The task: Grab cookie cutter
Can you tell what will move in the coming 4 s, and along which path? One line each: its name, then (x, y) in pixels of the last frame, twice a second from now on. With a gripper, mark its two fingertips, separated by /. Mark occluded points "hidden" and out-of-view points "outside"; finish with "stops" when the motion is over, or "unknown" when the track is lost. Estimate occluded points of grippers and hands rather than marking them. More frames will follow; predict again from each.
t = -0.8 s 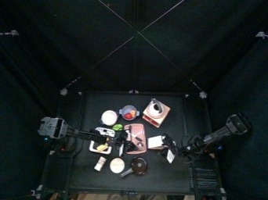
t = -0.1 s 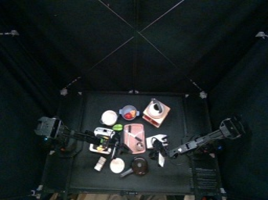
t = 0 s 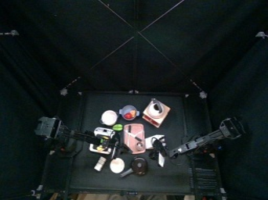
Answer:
robot's left gripper: (131, 151)/(130, 156) (129, 150)/(128, 155) (125, 141)/(124, 146) (118, 137)/(118, 142) (114, 139)/(113, 144) (114, 139)/(113, 145) stops
robot's right gripper: (147, 157)/(147, 156) (145, 153)/(145, 153) (144, 142)/(144, 141) (141, 148)/(143, 146) (137, 149)/(142, 143) stops

